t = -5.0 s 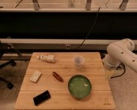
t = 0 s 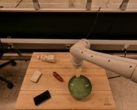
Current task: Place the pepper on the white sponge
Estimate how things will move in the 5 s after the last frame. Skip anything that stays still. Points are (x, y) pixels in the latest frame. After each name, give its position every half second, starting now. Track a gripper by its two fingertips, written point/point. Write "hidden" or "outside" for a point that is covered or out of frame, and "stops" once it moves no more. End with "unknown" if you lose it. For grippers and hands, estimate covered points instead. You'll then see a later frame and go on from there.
robot's right gripper: (77, 76)/(71, 63) (73, 77)/(67, 64) (70, 77)/(64, 64) (67, 78)/(61, 65) (64, 80)/(58, 67) (63, 80)/(58, 68) (63, 81)/(58, 68) (63, 81)/(58, 69) (63, 81)/(58, 69) (61, 83)/(56, 71) (59, 83)/(55, 72)

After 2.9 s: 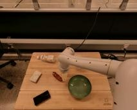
red pepper: (58, 77) (58, 77) (58, 77) (58, 77) (58, 77) (57, 77) (56, 77) (55, 77) (54, 77) (53, 77) (52, 77)
robot's right gripper: (63, 81)/(58, 68) (63, 81)/(58, 69) (63, 81)/(58, 69) (61, 82)/(56, 71) (59, 83)/(55, 72) (58, 81)/(56, 75) (58, 78)/(58, 77) (57, 78)/(57, 77) (57, 77)/(56, 76) (56, 77)/(55, 76) (56, 78)/(54, 74)

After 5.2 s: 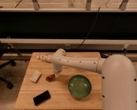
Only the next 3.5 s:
red pepper: (52, 77) (49, 78) (44, 77) (39, 77) (35, 76) (33, 74) (33, 75) (34, 76)
robot's right gripper: (57, 79)/(53, 73) (54, 78)/(51, 74) (48, 76)/(47, 75) (44, 76)/(43, 75) (39, 74)/(38, 74) (38, 74)/(36, 71) (41, 78)/(34, 70) (41, 79)/(33, 69)

